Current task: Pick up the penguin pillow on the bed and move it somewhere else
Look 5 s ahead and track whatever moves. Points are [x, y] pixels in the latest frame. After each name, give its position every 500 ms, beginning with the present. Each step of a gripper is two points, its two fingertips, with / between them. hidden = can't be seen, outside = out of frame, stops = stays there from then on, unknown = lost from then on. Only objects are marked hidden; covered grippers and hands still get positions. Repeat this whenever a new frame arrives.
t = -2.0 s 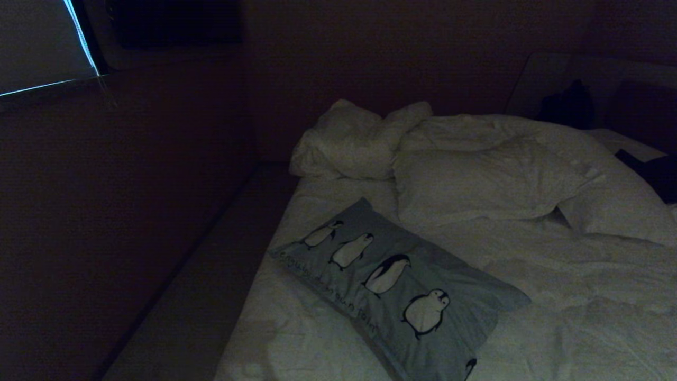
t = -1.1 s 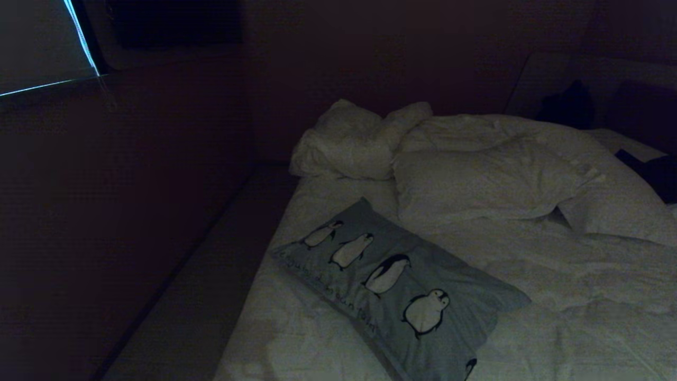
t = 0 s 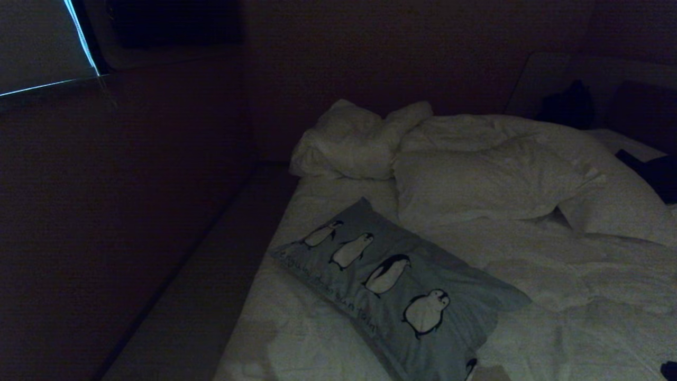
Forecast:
black robot gripper: [663, 365]/[665, 370] [576, 292]/[577, 297] [515, 250]/[517, 254] [494, 267]/[497, 271] [465, 278]/[473, 284] [435, 290]/[448, 296] [416, 300]/[436, 307] [413, 309]/[434, 321] [418, 311]/[430, 323] [429, 298]/[434, 306] [438, 271]/[441, 278]

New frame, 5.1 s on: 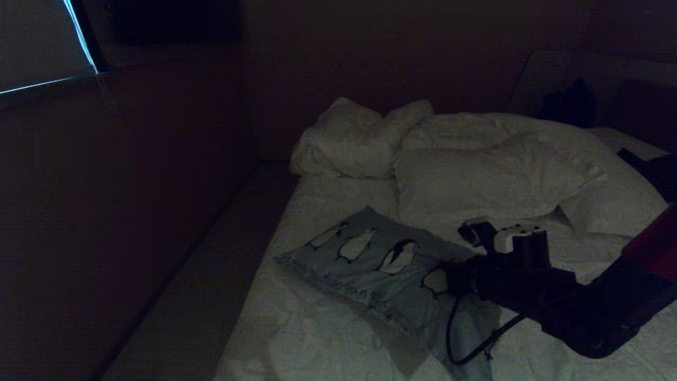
blue penguin pillow: [407, 280] [458, 248] [511, 215] [576, 184] [619, 164] [618, 162] stops
black robot gripper: [440, 264]/[443, 270] [490, 214]/[493, 220] [545, 165]/[548, 171] [615, 132]/[618, 139] outside outside outside outside outside outside outside

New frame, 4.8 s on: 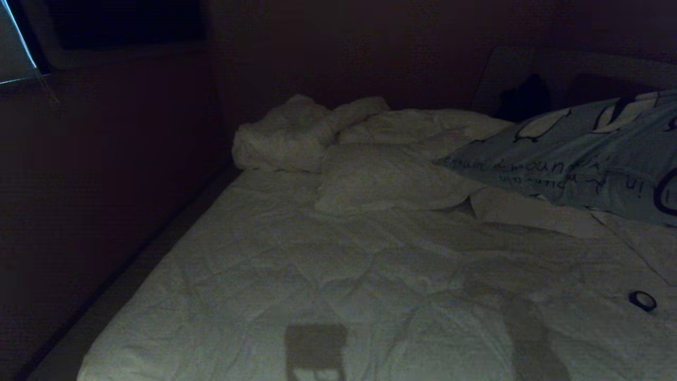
blue penguin pillow: [616, 158] [614, 159] [613, 159] [617, 162] [617, 163] [616, 163] [616, 163] [616, 164] [615, 166] [617, 166] [626, 169]

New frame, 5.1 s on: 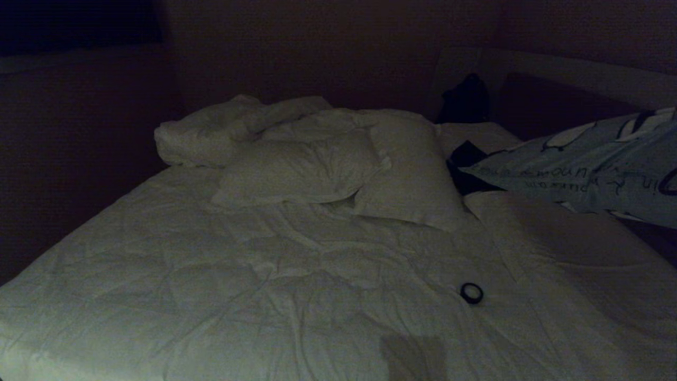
blue penguin pillow: [628, 169] [628, 181] [630, 194] [639, 198] [641, 216] [637, 229] [633, 241] [629, 254] [623, 265] [620, 271] [620, 271]

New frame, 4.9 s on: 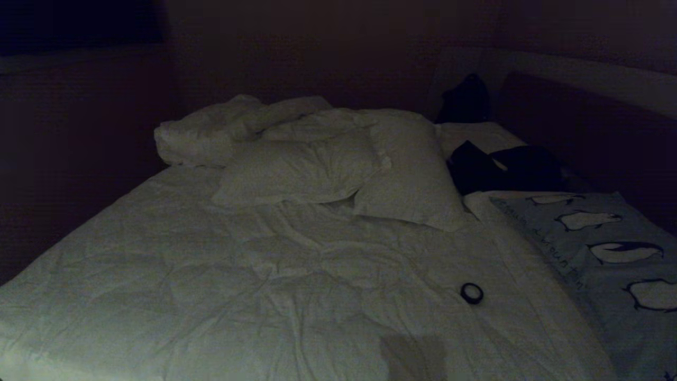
black robot gripper: outside [653, 131]/[658, 135] [643, 122]/[649, 126] [633, 112]/[639, 116] outside outside outside outside outside outside outside

